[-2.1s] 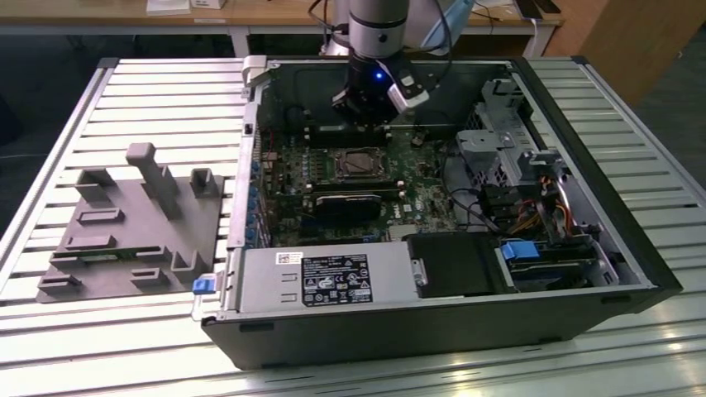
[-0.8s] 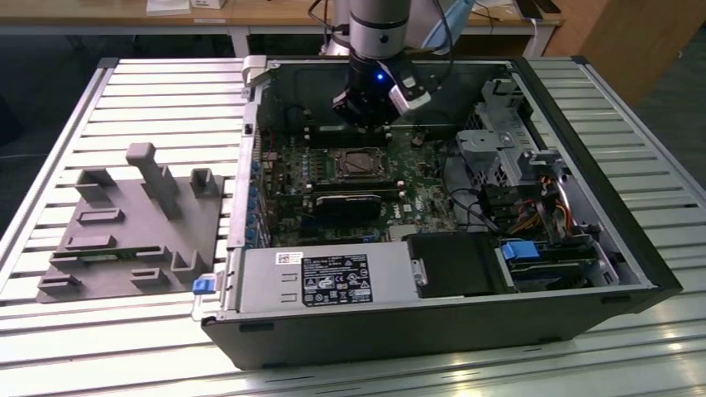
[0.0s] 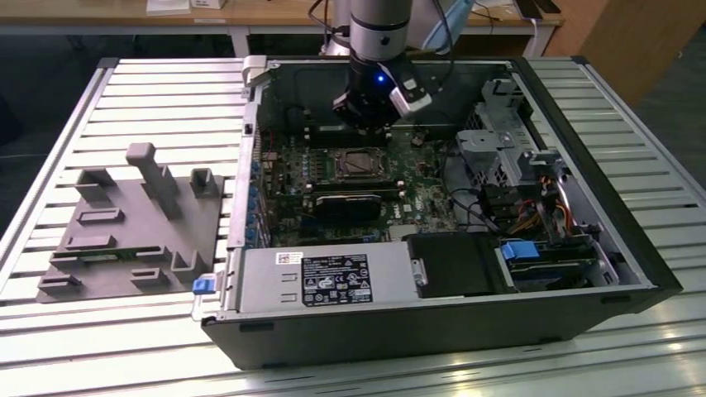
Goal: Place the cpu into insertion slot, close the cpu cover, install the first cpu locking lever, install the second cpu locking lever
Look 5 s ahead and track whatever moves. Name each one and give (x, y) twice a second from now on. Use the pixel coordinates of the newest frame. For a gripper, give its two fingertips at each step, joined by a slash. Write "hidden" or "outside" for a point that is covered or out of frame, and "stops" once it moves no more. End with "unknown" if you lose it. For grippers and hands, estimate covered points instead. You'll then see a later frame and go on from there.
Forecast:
gripper: (374, 159)/(373, 159) (374, 160)/(374, 160) (375, 162)/(374, 162) (376, 165)/(375, 165) (376, 164)/(376, 164) (376, 160)/(376, 160) (377, 163)/(376, 163) (378, 170)/(378, 170) (380, 179)/(380, 179) (382, 185)/(381, 185) (382, 185)/(382, 186)

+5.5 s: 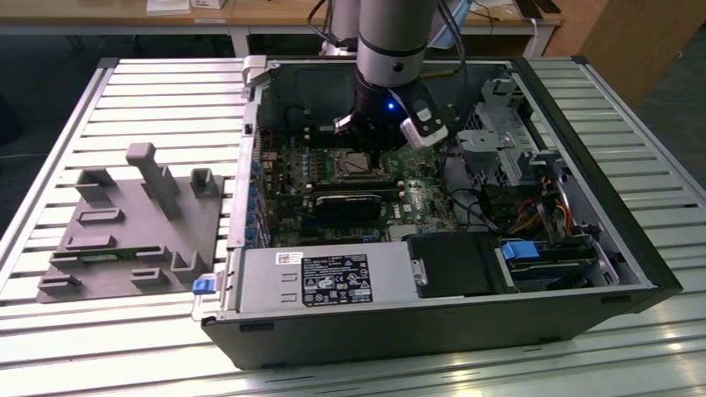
gripper: (380, 184)/(379, 184) (379, 186)/(379, 186) (376, 188)/(376, 188) (364, 190)/(364, 190) (358, 191)/(358, 191) (358, 192)/(358, 192) (359, 195)/(358, 195) (358, 195)/(358, 196) stops

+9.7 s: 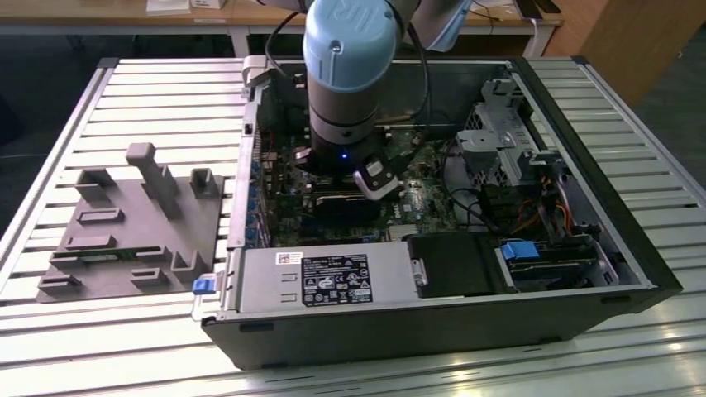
gripper: (345, 201)/(345, 201) (344, 200)/(343, 200) (343, 199)/(343, 200) (343, 199)/(342, 199) (342, 198)/(342, 198) (342, 197)/(342, 197) (342, 197)/(341, 197) (341, 194)/(341, 194) (341, 188)/(341, 188) (341, 182)/(340, 182) (340, 177)/(340, 177)

